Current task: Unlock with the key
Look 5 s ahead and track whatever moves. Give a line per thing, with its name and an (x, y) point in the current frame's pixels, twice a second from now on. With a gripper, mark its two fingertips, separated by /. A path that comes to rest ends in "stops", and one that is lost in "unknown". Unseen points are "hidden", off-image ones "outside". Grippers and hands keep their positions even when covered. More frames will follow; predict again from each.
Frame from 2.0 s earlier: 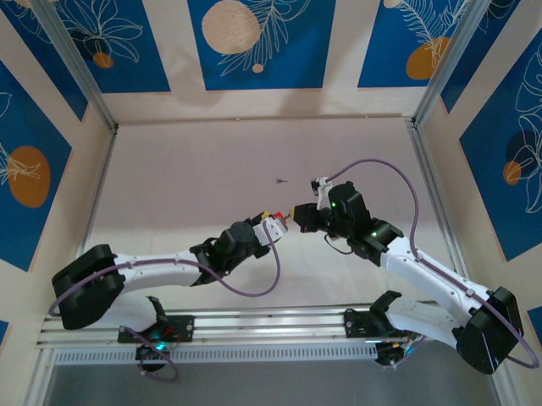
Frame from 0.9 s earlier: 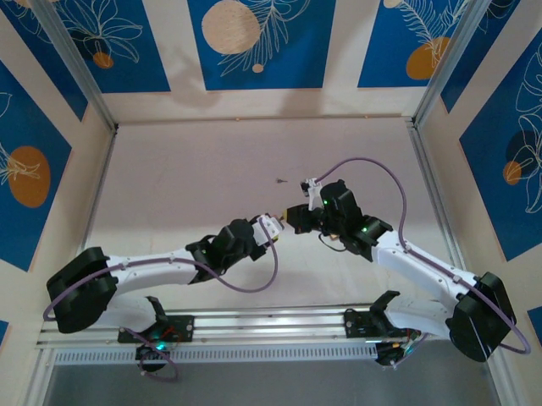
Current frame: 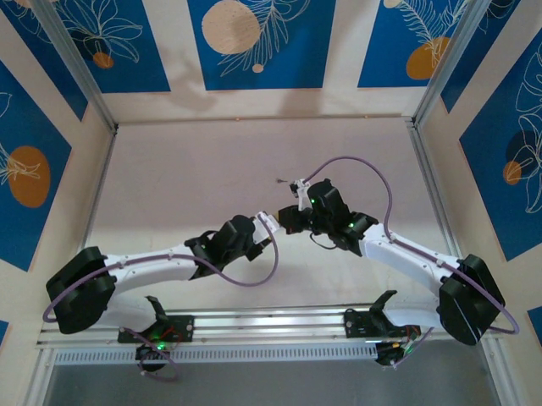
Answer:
red padlock: hidden hidden hidden hidden (263, 226) (265, 222) (266, 220) (268, 219) (269, 216) stops
robot's left gripper: (263, 224)/(269, 233) (263, 223)/(269, 232) (260, 224)/(267, 232) (259, 222)/(266, 231) (258, 219)/(265, 228) (264, 213)/(271, 221) (265, 212)/(272, 220) (266, 214)/(273, 222) (267, 216)/(274, 225) (267, 205)/(274, 214) (267, 200)/(271, 209)
robot's right gripper: (277, 215)/(278, 215) (273, 217)/(274, 217) (270, 218)/(271, 218) (269, 216)/(270, 216) (268, 213)/(271, 212) (274, 208)/(281, 206) (278, 209)/(286, 207) (281, 203)/(292, 201) (291, 195)/(302, 194) (299, 195)/(311, 195) (303, 192)/(314, 193)

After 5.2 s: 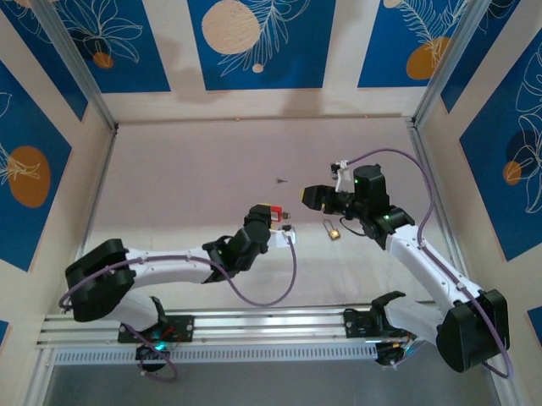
red padlock: (269, 212) (272, 211) (274, 212) (274, 214) (275, 215) (274, 214) (272, 213) (273, 214) (277, 216) (280, 215) (282, 211)
silver key with ring: (285, 216) (288, 217) (290, 218) (290, 220) (290, 220) (289, 220) (288, 219) (289, 219) (293, 222) (296, 222) (298, 217)
robot's left gripper: (269, 207)/(270, 216) (272, 207)/(271, 213) (274, 209)/(273, 215) (275, 210)/(274, 216) (275, 211)/(274, 217) (273, 210)/(272, 215) (271, 209)/(269, 214) (272, 210)/(270, 215) (277, 211)/(276, 216) (282, 210)/(281, 215) (281, 208)/(281, 213)
robot's right gripper: (301, 193)/(312, 195) (296, 212)/(301, 212) (295, 215)/(299, 215) (292, 217)/(295, 216) (290, 218)/(292, 218) (288, 216)/(290, 216) (285, 215)/(286, 215) (284, 214)/(286, 214) (291, 206)/(297, 208) (296, 207)/(303, 215) (293, 204)/(296, 214)

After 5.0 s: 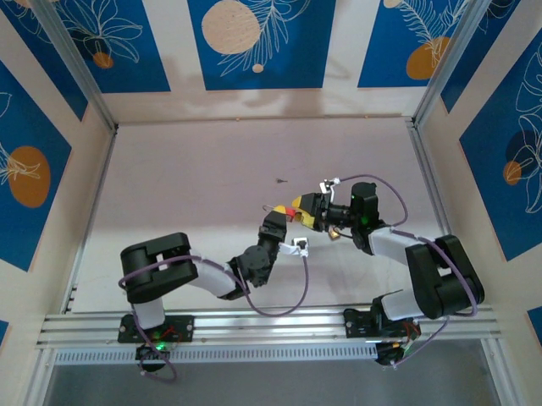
robot's left gripper: (281, 208)/(281, 213) (280, 206)/(279, 211) (279, 205)/(279, 210) (279, 205)/(278, 210) (276, 198)/(279, 212) (249, 172)/(262, 196) (257, 207)/(257, 235) (261, 214)/(260, 231) (266, 221)/(265, 228) (265, 225)/(265, 225) (262, 223)/(262, 223)
robot's right gripper: (293, 204)/(296, 214) (289, 205)/(291, 215) (285, 208)/(286, 215) (285, 207)/(286, 213) (293, 202)/(294, 207) (305, 200)/(306, 205) (290, 215)/(292, 218) (286, 221)/(288, 225) stops

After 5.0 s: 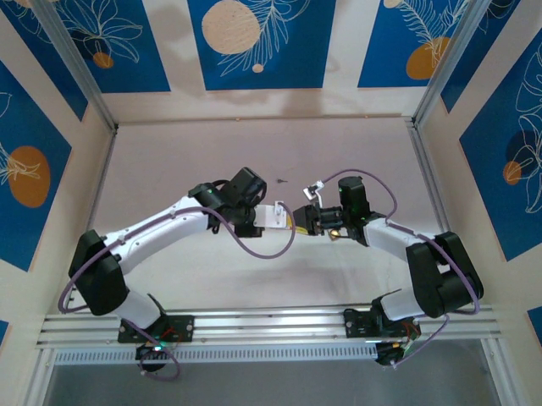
red padlock: hidden hidden (273, 222) (270, 219) (268, 215) (270, 210) (272, 206) (274, 206) (275, 206) (276, 208) (278, 210)
robot's left gripper: (263, 223)/(263, 223) (261, 222)/(261, 223) (249, 206)/(250, 215) (235, 178)/(245, 203) (240, 180)/(253, 211) (268, 192)/(272, 216) (270, 194)/(273, 211) (268, 190)/(272, 209) (273, 194)/(274, 211) (278, 198)/(276, 213) (283, 202)/(279, 214)
robot's right gripper: (285, 221)/(287, 224) (286, 221)/(288, 224) (285, 219)/(287, 222) (281, 215)/(283, 218) (279, 212)/(282, 215) (278, 204)/(281, 209) (282, 205)/(284, 211) (284, 203)/(286, 209) (286, 203)/(288, 209) stops

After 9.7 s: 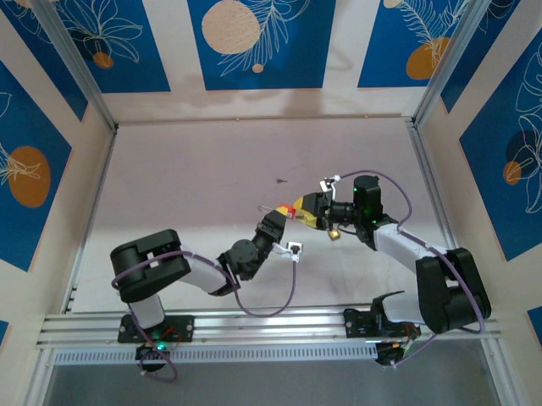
red padlock: (279, 211) (276, 212) (266, 216) hidden hidden hidden hidden (242, 207) (242, 207) hidden hidden
silver key with ring: (298, 216) (294, 217) (280, 221) (271, 227) (261, 218) (260, 202) (261, 198) (260, 205) hidden hidden hidden
robot's left gripper: (284, 209)/(283, 213) (279, 211)/(278, 215) (262, 211)/(262, 218) (254, 224)/(254, 232) (240, 221)/(240, 229) (240, 204)/(241, 212) (242, 195)/(243, 213) (240, 166)/(247, 194) (237, 155)/(266, 175) (234, 160)/(264, 180) (235, 162)/(265, 182)
robot's right gripper: (294, 205)/(297, 214) (302, 201)/(305, 210) (310, 197)/(317, 204) (312, 204)/(323, 209) (310, 207)/(322, 212) (313, 207)/(325, 212) (316, 208)/(328, 213) (318, 206)/(331, 212) (322, 217)/(339, 220) (323, 231)/(340, 233) (321, 230)/(336, 231)

